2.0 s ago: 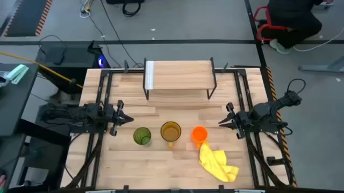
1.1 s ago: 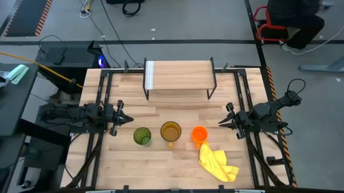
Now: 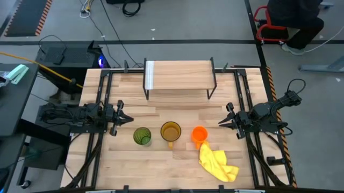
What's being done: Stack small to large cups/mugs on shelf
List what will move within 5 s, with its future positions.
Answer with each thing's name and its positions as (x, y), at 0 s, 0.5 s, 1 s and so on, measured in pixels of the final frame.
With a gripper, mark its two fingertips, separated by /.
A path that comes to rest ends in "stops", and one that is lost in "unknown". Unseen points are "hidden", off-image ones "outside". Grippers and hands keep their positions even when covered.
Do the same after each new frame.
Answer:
robot's left gripper: (134, 119)/(134, 120) (134, 119)/(134, 120) (134, 119)/(134, 120) (134, 119)/(134, 120) (132, 116)/(131, 116) (132, 116)/(131, 117) (132, 116)/(131, 117) (129, 117)/(129, 117) (121, 124)/(121, 125) (127, 128)/(126, 129) (130, 131)/(129, 132)
robot's right gripper: (219, 126)/(218, 123) (219, 126)/(218, 124) (219, 126)/(218, 123) (219, 125)/(218, 123) (219, 125)/(218, 123) (232, 112)/(231, 111) (231, 113)/(230, 111) (225, 117)/(224, 116) (227, 117)/(225, 115) (207, 135)/(206, 132) (212, 149)/(212, 147)

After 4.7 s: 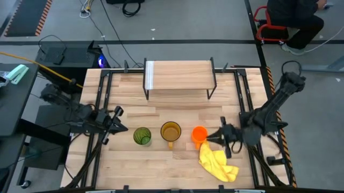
orange plastic mug: (199, 136) (199, 136) (199, 136) (199, 136) (199, 135) (199, 133) (199, 130) stops
robot's right gripper: (207, 141)/(207, 138) (209, 150)/(209, 148) (200, 151)/(201, 149) (197, 147)/(198, 146) (197, 147)/(198, 145) (196, 142)/(197, 140) (197, 141)/(199, 139) (195, 139)/(197, 137) (194, 139)/(196, 136) (194, 139)/(196, 137) (197, 144)/(199, 141)

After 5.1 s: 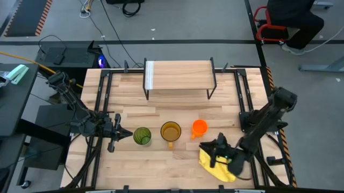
orange plastic mug: (199, 129) (199, 129) (199, 129) (199, 129) (199, 129) (199, 129) (200, 132) (201, 130) (200, 120) (200, 90) (202, 74)
robot's right gripper: (199, 146)/(200, 143) (208, 125)/(209, 123) (210, 125)/(211, 124) (204, 124)/(207, 121) (204, 124)/(206, 121) (204, 126)/(207, 124) (205, 125)/(206, 124) (207, 123)/(207, 123) (205, 115)/(205, 114) (206, 84)/(206, 84) (211, 67)/(211, 67)

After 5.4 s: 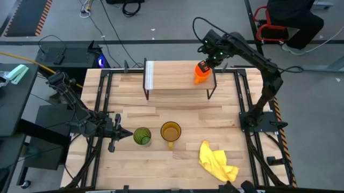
robot's right gripper: (208, 67)/(208, 67) (207, 65)/(207, 65) (206, 66)/(206, 66) (207, 65)/(207, 65) (208, 66)/(208, 66) (207, 66)/(209, 66) (208, 63)/(210, 62) (209, 73)/(211, 72) (190, 75)/(190, 75) (192, 74)/(192, 74) (194, 77)/(195, 77)

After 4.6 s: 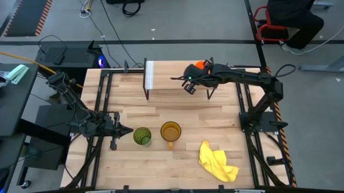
robot's right gripper: (194, 76)/(194, 76) (194, 78)/(194, 78) (201, 99)/(201, 98) (205, 141)/(205, 141) (190, 147)/(191, 145) (177, 147)/(178, 144) (171, 148)/(172, 146) (169, 146)/(169, 144) (171, 146)/(171, 144) (182, 128)/(183, 126) (181, 122)/(182, 120)

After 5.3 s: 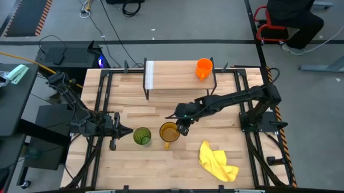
amber glass mug: (169, 133) (169, 133) (169, 133) (171, 133) (173, 133) (174, 131) (175, 125) (174, 106) (178, 83) (180, 69) (180, 70)
robot's right gripper: (179, 125)/(180, 122) (177, 129)/(178, 126) (176, 129)/(178, 126) (175, 128)/(177, 126) (176, 126)/(176, 126) (175, 123)/(175, 122) (176, 118)/(176, 117) (177, 97)/(177, 97) (183, 72)/(184, 72) (184, 61)/(185, 61) (183, 64)/(183, 64)

